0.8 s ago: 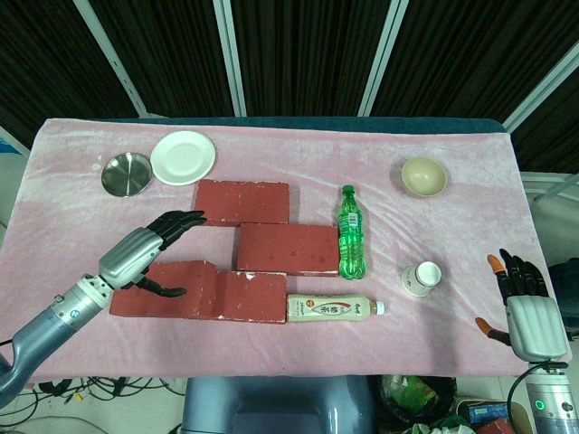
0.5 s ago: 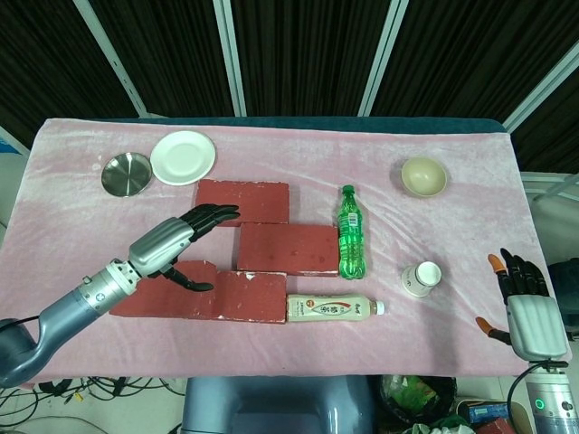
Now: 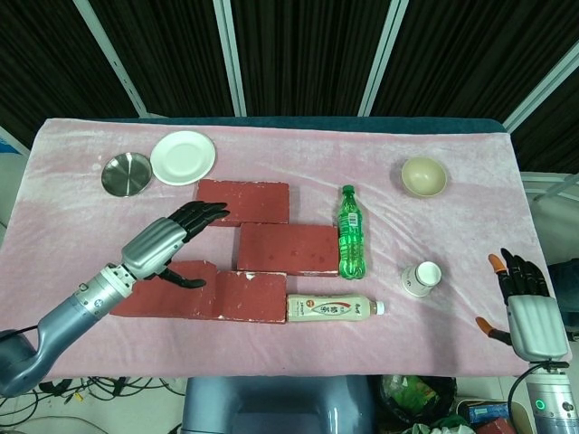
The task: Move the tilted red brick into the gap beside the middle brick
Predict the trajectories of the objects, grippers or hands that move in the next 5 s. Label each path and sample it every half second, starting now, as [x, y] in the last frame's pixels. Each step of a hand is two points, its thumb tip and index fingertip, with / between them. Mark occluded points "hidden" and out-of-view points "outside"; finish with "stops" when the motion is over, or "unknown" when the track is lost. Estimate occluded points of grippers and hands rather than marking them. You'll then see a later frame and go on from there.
red brick: [164, 289] [164, 289] [164, 289] [164, 289] [164, 289] [165, 288] [163, 278] [157, 251] [166, 229] [173, 237] [180, 237]
left robot hand: [206, 283]/[230, 212] [127, 300]/[145, 231] [119, 319]/[137, 254] [129, 322]/[149, 259] [145, 320]/[167, 259] [150, 317]/[172, 258] [150, 306]/[172, 248] [145, 279]/[166, 222] [152, 254]/[178, 200] [163, 261]/[187, 210] [170, 260]/[193, 210]

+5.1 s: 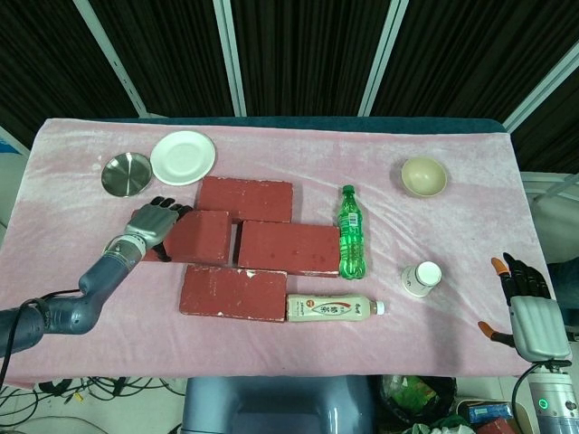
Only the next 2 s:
red brick: [181, 236] [189, 241] stops
left robot hand: [171, 259]/[194, 209] [179, 264]/[202, 214] [184, 263]/[205, 212] [187, 265]/[208, 212] [167, 258]/[187, 199]

